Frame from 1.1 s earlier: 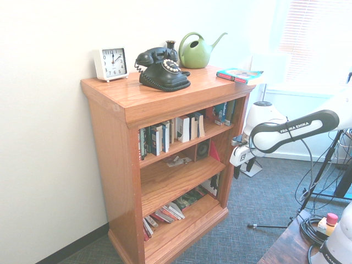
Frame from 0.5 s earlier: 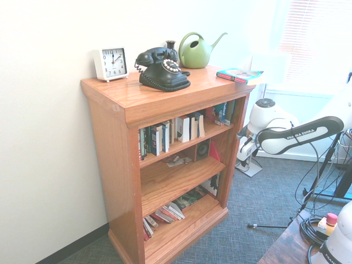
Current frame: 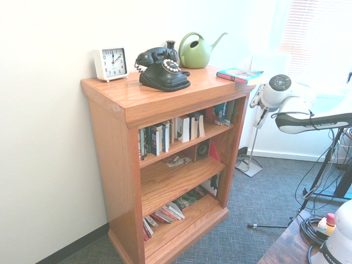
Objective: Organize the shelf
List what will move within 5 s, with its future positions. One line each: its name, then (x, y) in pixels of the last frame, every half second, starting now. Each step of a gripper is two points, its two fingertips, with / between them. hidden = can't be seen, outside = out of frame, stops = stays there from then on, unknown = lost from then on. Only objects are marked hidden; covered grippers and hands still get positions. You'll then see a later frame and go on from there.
teal and red paperback book: (240, 76) (240, 76) (240, 76) (240, 76) (240, 76) (240, 75) (247, 73) (256, 70) (268, 81) (264, 103) (250, 122)
robot gripper: (256, 122)/(263, 108) (253, 110)/(258, 95) (250, 97)/(254, 81) (248, 86)/(250, 71) (249, 81)/(250, 75) (249, 80)/(250, 74) (255, 77)/(257, 72) (263, 74)/(266, 69) (274, 86)/(278, 82) (270, 108)/(274, 104) (256, 127)/(260, 124)

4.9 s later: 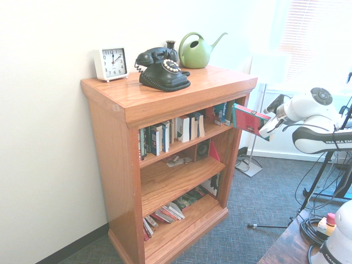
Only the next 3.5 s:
teal and red paperback book: (252, 121) (241, 128) (232, 128) (222, 129) (217, 128) (214, 126) (210, 125) (208, 123)
robot gripper: (258, 126)/(262, 123) (246, 132)/(250, 129) (237, 131)/(241, 129) (226, 132)/(230, 129) (220, 131)/(225, 128) (215, 130)/(220, 126) (210, 128)/(217, 123) (206, 125)/(218, 119)

